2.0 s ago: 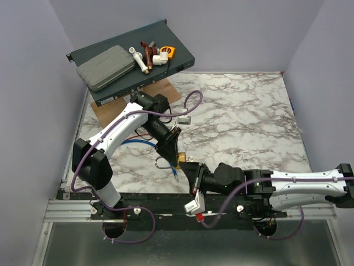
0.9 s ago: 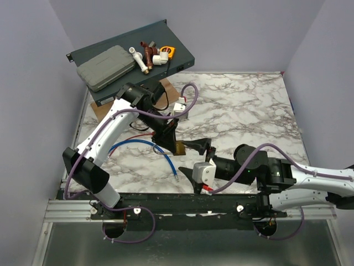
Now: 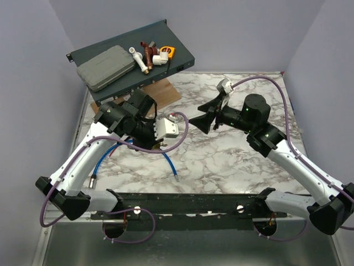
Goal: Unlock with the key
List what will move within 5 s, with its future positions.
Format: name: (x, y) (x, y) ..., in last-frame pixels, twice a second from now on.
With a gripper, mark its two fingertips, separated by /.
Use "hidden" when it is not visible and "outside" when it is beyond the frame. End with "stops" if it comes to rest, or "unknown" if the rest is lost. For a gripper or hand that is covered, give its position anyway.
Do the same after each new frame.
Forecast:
brass padlock: (148, 145) hidden hidden hidden hidden hidden hidden (165, 139) (166, 138) (166, 137) (165, 141)
small silver keys on a ring: (164, 145) hidden hidden hidden hidden hidden hidden (183, 139) (186, 141) (184, 139) (183, 142)
robot's left gripper: (151, 146)/(151, 149) (143, 147)/(142, 149) (135, 137)/(134, 139) (137, 128)/(136, 130) (155, 135)/(155, 138) (160, 146)/(160, 149) (163, 139)/(164, 142) (168, 141)/(168, 143) stops
robot's right gripper: (189, 120)/(197, 108) (191, 116)/(200, 107) (193, 110)/(204, 101) (195, 108)/(207, 99) (199, 106)/(211, 97) (200, 118)/(204, 110) (192, 130)/(192, 125) (189, 131)/(189, 128) (187, 134)/(187, 131) (186, 134)/(186, 134) (185, 135)/(185, 135)

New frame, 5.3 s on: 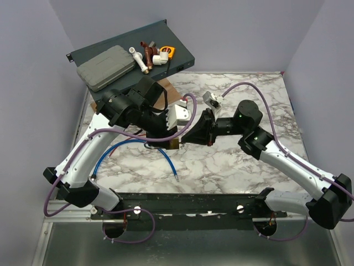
brass padlock: (163, 144) (163, 140) (165, 138) (164, 139) (162, 140) (163, 136) (166, 133) (167, 133) (172, 132) (174, 135) (176, 137)
small silver keys on a ring: (182, 145) (183, 141) (184, 137) (184, 142) (181, 141) (180, 140) (183, 139) (187, 140) (191, 137) hidden hidden
robot's left gripper: (170, 144)/(170, 147) (172, 138)/(172, 141) (172, 139)/(172, 142) (171, 140)/(171, 143) (169, 141)/(169, 144) (166, 136)/(166, 139) (166, 133)/(166, 136) (173, 135)/(174, 137) (179, 134)/(179, 137) stops
robot's right gripper: (181, 140)/(181, 140) (181, 137)/(181, 133) (185, 134)/(185, 130) (185, 139)/(185, 136) (181, 138)/(181, 138) (177, 135)/(177, 135) (177, 131)/(177, 131) (188, 132)/(186, 123) (188, 133)/(186, 122) (185, 134)/(183, 127) (181, 132)/(180, 131)

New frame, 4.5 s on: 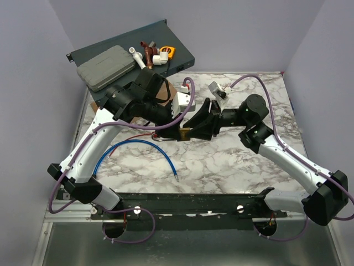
brass padlock: (174, 135) (175, 137) (177, 140) (180, 137) (182, 134) (185, 135) (187, 137) (188, 139) (188, 146) stops
small silver keys on a ring: hidden hidden (194, 142) (196, 142) hidden (198, 136) (199, 138) (200, 141) (200, 150) stops
robot's left gripper: (181, 135)/(182, 138) (180, 135)/(181, 138) (175, 126)/(175, 148) (165, 135)/(167, 149) (167, 131)/(168, 135) (168, 118)/(171, 138) (168, 123)/(172, 143) (166, 129)/(171, 148) (164, 125)/(169, 144) (149, 123)/(157, 143) (109, 125)/(126, 139)
robot's right gripper: (185, 134)/(183, 126) (181, 131)/(181, 131) (182, 134)/(182, 133) (184, 134)/(184, 133) (183, 131)/(183, 130) (189, 130)/(189, 130) (189, 132)/(190, 132) (192, 137)/(193, 137) (191, 145)/(194, 145) (195, 131)/(208, 132) (216, 106)/(231, 113)

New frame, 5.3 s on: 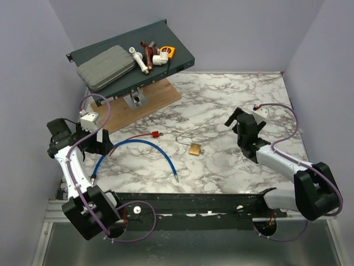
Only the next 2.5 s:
robot's left gripper: (97, 139)/(114, 145) (89, 128)/(107, 127) (96, 119)/(114, 115) (103, 119)/(122, 118) (112, 119)/(131, 121) (111, 117)/(130, 119)
robot's right gripper: (232, 116)/(248, 125) (252, 117)/(268, 129) (255, 118)/(271, 129) (247, 120)/(264, 127) (243, 118)/(261, 124) (241, 121)/(259, 125)

